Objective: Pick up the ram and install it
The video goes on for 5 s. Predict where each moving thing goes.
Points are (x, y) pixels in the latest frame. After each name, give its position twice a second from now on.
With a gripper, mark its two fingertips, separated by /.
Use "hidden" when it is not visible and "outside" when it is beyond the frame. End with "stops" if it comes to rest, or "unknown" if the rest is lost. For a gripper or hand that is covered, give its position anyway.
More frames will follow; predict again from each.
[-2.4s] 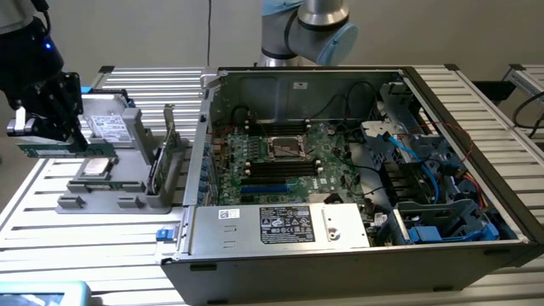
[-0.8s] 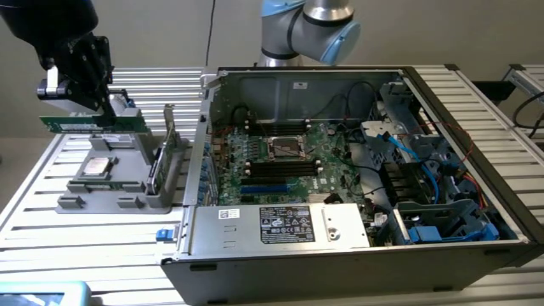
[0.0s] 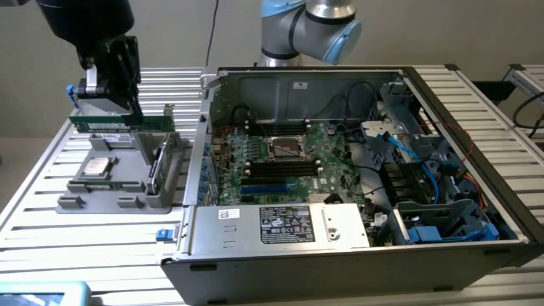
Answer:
green RAM stick: (122, 124) (139, 121) (157, 117) (175, 113) (192, 110) (209, 110) (226, 109) (243, 109) (260, 108) (274, 106) (279, 103)
gripper: (140, 123)/(139, 125) (156, 119)/(155, 121) (172, 114)/(171, 115) (189, 111)/(189, 112) (206, 109)/(206, 111) (223, 109)/(223, 111) (240, 108)/(240, 110) (257, 108)/(257, 110) (273, 107)/(273, 109) (286, 104)/(287, 106) (292, 102)/(292, 103)

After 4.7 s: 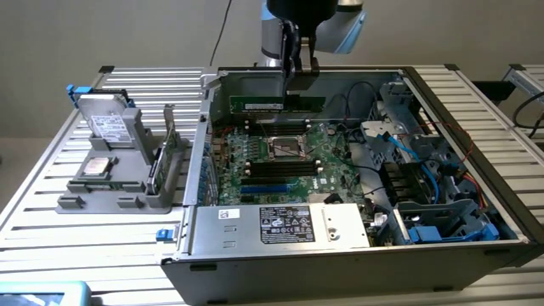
green RAM stick: (278, 105) (280, 102) (283, 99) (285, 95) (286, 95) (286, 94) (286, 94) (286, 97) (286, 99) (286, 103) (286, 107)
gripper: (290, 103)/(290, 105) (292, 101)/(293, 103) (295, 99)/(296, 100) (296, 94)/(297, 96) (297, 93)/(298, 94) (297, 93)/(298, 94) (297, 92)/(297, 94) (296, 95)/(297, 96) (296, 98)/(296, 99) (296, 101)/(296, 103) (296, 105)/(296, 106)

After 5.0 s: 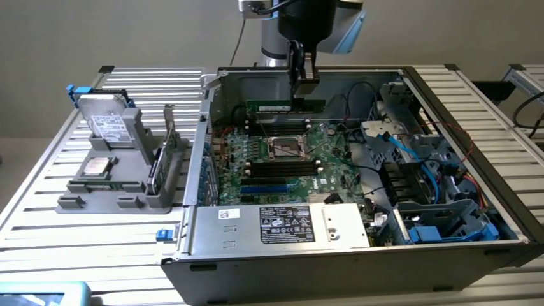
green RAM stick: (286, 107) (286, 111) (286, 114) (286, 118) (286, 124) (286, 126) (286, 128) (286, 131) stops
gripper: (296, 105)/(296, 106) (295, 109)/(296, 110) (295, 112)/(296, 114) (296, 115)/(296, 116) (295, 121)/(296, 123) (296, 125)/(296, 126) (296, 127)/(296, 128) (296, 129)/(296, 131) stops

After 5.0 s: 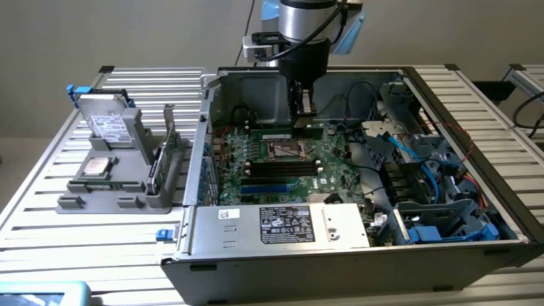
green RAM stick: (286, 135) (286, 137) (286, 139) (286, 141) (286, 143) (286, 145) (286, 147) (286, 148) (286, 149) stops
gripper: (296, 133)/(296, 134) (296, 135)/(296, 137) (296, 138)/(296, 139) (296, 140)/(296, 141) (295, 142)/(296, 144) (295, 145)/(295, 146) (295, 146)/(295, 147) (294, 146)/(295, 148) (294, 146)/(295, 148) (294, 148)/(294, 149) (294, 151)/(294, 152)

